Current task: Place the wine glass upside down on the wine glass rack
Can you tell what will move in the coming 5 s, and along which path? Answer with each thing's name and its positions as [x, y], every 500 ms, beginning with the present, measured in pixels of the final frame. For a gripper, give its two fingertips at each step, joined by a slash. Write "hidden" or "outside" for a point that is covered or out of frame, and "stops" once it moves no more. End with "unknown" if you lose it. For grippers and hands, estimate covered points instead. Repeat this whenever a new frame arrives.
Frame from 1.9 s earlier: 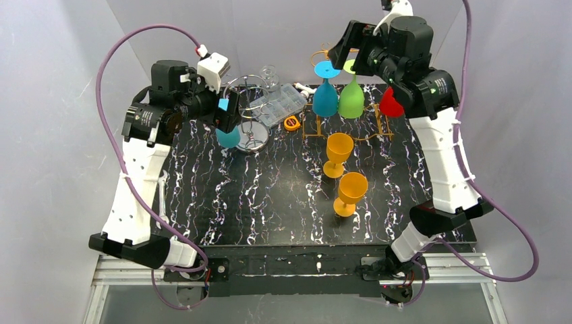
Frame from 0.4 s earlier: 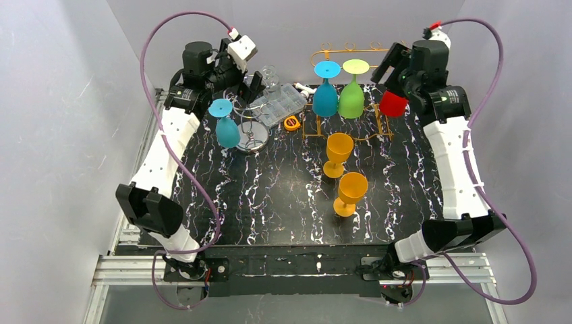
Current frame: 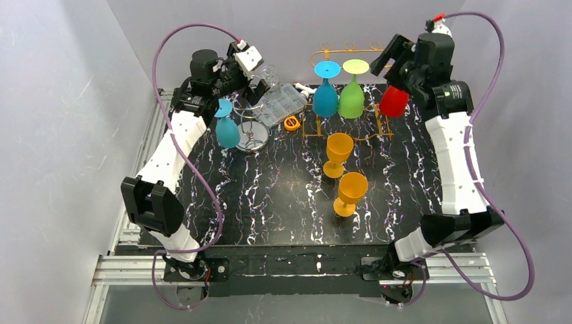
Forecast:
robot's left gripper: [253, 62]/[270, 86] [215, 61]/[241, 77] [217, 67]/[241, 87] [277, 62]/[283, 88] [301, 61]/[302, 76] [302, 58]/[303, 65] [307, 54]/[307, 68] [315, 56]/[315, 62] [316, 59]/[316, 60] [317, 68]/[317, 69] [319, 75]/[319, 76]
robot's right gripper: [371, 64]/[394, 77] [311, 61]/[338, 64] [321, 61]/[349, 64] [363, 75]/[390, 84] [391, 85]/[411, 97] [392, 83]/[404, 92] [386, 81]/[397, 90] [382, 81]/[390, 88] [380, 83]/[386, 89] [379, 78]/[384, 82] [380, 74]/[384, 78]

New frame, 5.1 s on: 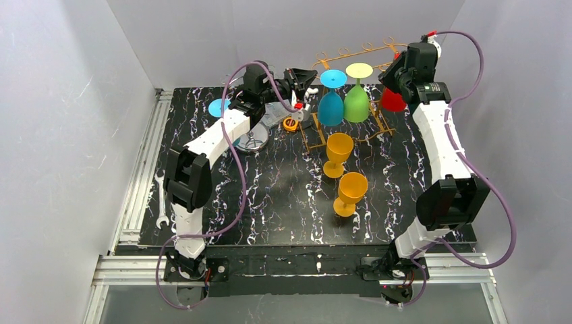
blue wine glass: [332, 98] [337, 102] [343, 104] [345, 103] [345, 104] [345, 104] [345, 104] [345, 104] [345, 104] [344, 104] [351, 111]
green wine glass: [357, 93] [361, 93] [364, 93] [366, 93] [366, 93] [366, 93] [366, 93] [366, 93] [366, 93] [366, 94] [374, 102]
red wine glass: [397, 82] [396, 78] [396, 74] [399, 73] [399, 74] [401, 73] [400, 74] [399, 74] [400, 74] [400, 75] [410, 83]
robot's left gripper: [318, 74]/[318, 74] [329, 83]/[328, 83] [342, 90]/[342, 92] [333, 85]/[332, 89] [294, 68]/[299, 91] [242, 81]/[260, 110] [236, 95]/[254, 123] stops
robot's right gripper: [380, 75]/[384, 78] [382, 74]/[386, 77] [381, 73]/[385, 76] [387, 78]/[397, 87] [399, 62]/[418, 77] [291, 71]/[312, 70] [299, 80]/[318, 76] [307, 81]/[321, 77] [317, 82]/[330, 79] [324, 85]/[330, 83] [335, 90]/[339, 89]

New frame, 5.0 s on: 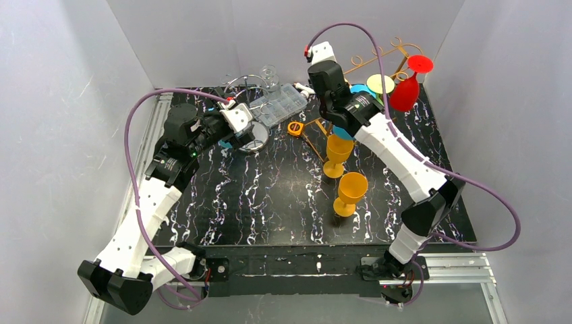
gold wire glass rack: [363, 99] [362, 99] [361, 98] [358, 99] [353, 102] stops
blue wine glass: [351, 112] [351, 109] [351, 106] [347, 107] [340, 109] stops
green wine glass: [374, 103] [373, 99] [372, 96] [368, 96] [361, 99] stops
red wine glass: [410, 83] [409, 81] [408, 79] [403, 79] [396, 79] stops
robot's right gripper: [332, 90]/[337, 89] [339, 88]/[341, 87] [326, 81]/[328, 79] [323, 84]/[325, 83] [304, 101]/[320, 90] [318, 69]/[335, 67] [331, 57]/[345, 60] [326, 60]/[339, 63] [328, 58]/[342, 62] [327, 66]/[339, 69] [335, 65]/[342, 67]

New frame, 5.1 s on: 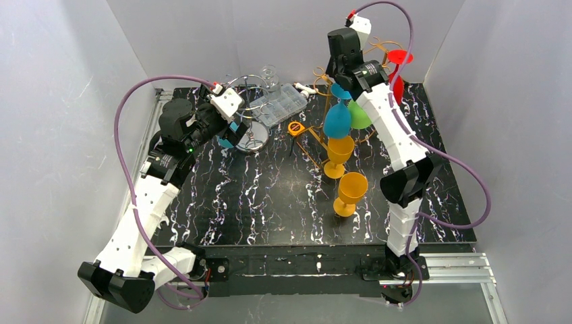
blue wine glass: [340, 109] [337, 108] [338, 108] [339, 108] [350, 105] [364, 108] [378, 112] stops
green wine glass: [360, 100] [359, 98] [359, 98] [359, 95] [367, 91] [373, 92] [378, 95] [380, 99] stops
red wine glass: [395, 79] [392, 76] [391, 76] [389, 72] [387, 64] [380, 63] [372, 64] stops
orange goblet: [338, 155] [338, 155] [338, 155] [338, 155] [351, 156] [368, 161] [385, 166] [388, 168] stops
robot's right gripper: [335, 65]/[342, 67] [333, 64]/[339, 65] [330, 65]/[338, 67] [330, 64]/[336, 66] [335, 65]/[341, 66] [339, 77]/[344, 76] [349, 82]/[354, 81] [343, 87]/[364, 81] [345, 67]/[361, 66] [342, 65]/[355, 66] [348, 66]/[353, 66]

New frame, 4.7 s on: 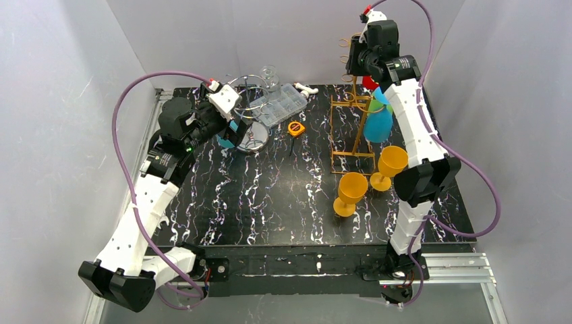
blue wine glass: [382, 114] [382, 114] [398, 107] [398, 106] [398, 106] [398, 106] [398, 106] [398, 106] [398, 106] [399, 104] [406, 94]
green wine glass: [380, 100] [378, 100] [385, 90] [384, 89] [385, 88] [385, 88] [385, 88] [385, 88] [385, 88] [386, 86] [391, 77]
red wine glass: [369, 64] [368, 63] [362, 59] [361, 59] [362, 58] [362, 58] [362, 58] [362, 58] [362, 58] [362, 57] [362, 51]
robot's right gripper: [347, 65]/[354, 66] [349, 67]/[350, 67] [353, 70]/[354, 70] [346, 70]/[359, 68] [351, 50]/[371, 51] [366, 82]/[383, 95] [362, 101]/[373, 119] [364, 93]/[369, 111] [369, 93]/[371, 107] [374, 98]/[374, 101] [388, 89]/[388, 92]

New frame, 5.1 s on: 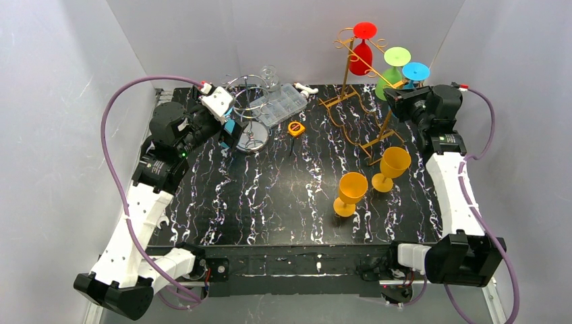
robot's right gripper: [387, 90]/[387, 92] [394, 87]/[395, 99] [383, 93]/[395, 117] [305, 57]/[333, 62] [322, 71]/[351, 62] [330, 65]/[357, 49] [340, 65]/[364, 50] [348, 67]/[365, 56] [353, 68]/[361, 63] [349, 71]/[371, 57] [344, 63]/[368, 51]

